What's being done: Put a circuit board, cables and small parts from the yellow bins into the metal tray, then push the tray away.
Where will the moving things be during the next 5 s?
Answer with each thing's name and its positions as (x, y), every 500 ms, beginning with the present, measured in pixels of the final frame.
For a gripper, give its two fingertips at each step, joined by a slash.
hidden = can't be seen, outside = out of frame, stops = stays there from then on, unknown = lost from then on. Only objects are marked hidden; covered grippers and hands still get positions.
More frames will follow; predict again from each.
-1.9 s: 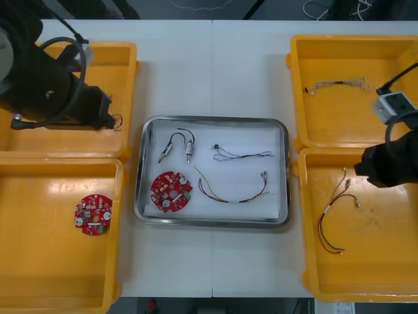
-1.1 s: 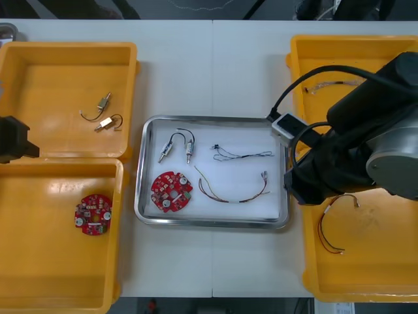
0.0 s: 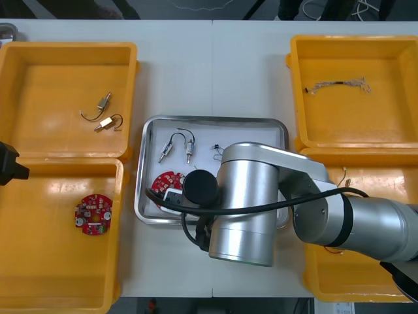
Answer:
metal tray: (212, 172) (212, 172) (212, 170) (213, 167) (215, 165) (212, 153) (210, 133) (210, 114) (210, 95) (210, 79) (212, 66)
robot's right gripper: (210, 234)/(217, 211) (213, 227)/(218, 205) (215, 228)/(219, 206) (217, 228)/(220, 206) (218, 220)/(219, 214) (215, 206)/(216, 200) (215, 180)/(216, 174) (214, 155)/(215, 150) (212, 137)/(213, 132) (214, 122)/(214, 117) (216, 106)/(217, 102)

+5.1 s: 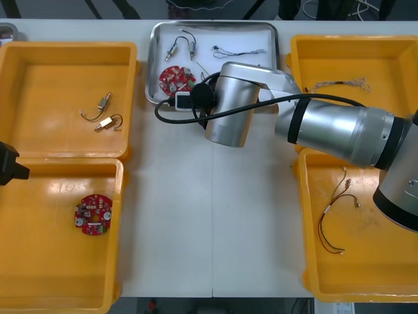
robot's right gripper: (217, 105)/(217, 101) (215, 114)/(217, 95) (209, 121)/(214, 99) (243, 137)/(254, 116) (272, 127)/(292, 114) (326, 145)/(348, 138) (379, 165)/(404, 162) (383, 174)/(407, 174) (385, 173)/(410, 174) (391, 174)/(416, 175) (391, 175)/(416, 176)

